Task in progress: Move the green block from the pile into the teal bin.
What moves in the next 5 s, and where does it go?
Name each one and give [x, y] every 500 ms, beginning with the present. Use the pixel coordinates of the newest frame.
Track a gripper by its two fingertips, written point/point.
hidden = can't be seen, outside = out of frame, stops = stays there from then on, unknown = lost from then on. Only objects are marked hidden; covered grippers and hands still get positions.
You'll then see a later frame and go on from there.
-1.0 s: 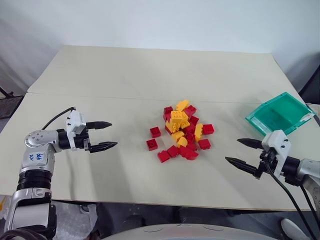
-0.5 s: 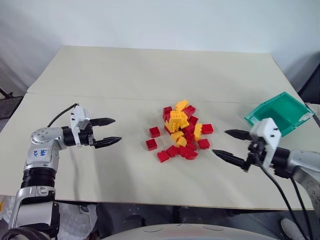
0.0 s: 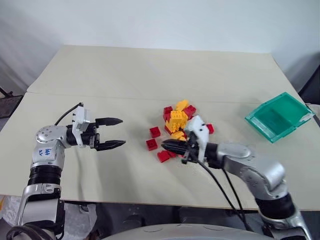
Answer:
green block: hidden hidden hidden [192, 115] [193, 115] [194, 115] [196, 113] [193, 114] [192, 112] [197, 104] [247, 92]
pile of red and yellow blocks: [181, 131] [181, 131] [180, 127] [181, 127] [182, 127] [183, 127] [185, 127] [180, 127] [180, 127] [182, 126] [185, 126]
left gripper: [123, 121]/[126, 142] [125, 119]/[127, 141] [125, 120]/[127, 142] [126, 120]/[129, 142] [127, 120]/[130, 142] [129, 119]/[132, 141] [130, 119]/[134, 140] [130, 119]/[134, 141] [131, 119]/[135, 141] [137, 117]/[142, 139] [162, 106]/[167, 128]
right gripper: [162, 142]/[161, 145] [156, 122]/[155, 124] [185, 107]/[183, 109] [202, 106]/[196, 113] [223, 106]/[212, 119] [233, 106]/[218, 122] [198, 101]/[190, 115] [198, 106]/[191, 119] [191, 105]/[184, 118] [200, 100]/[195, 111] [248, 89]/[241, 99]

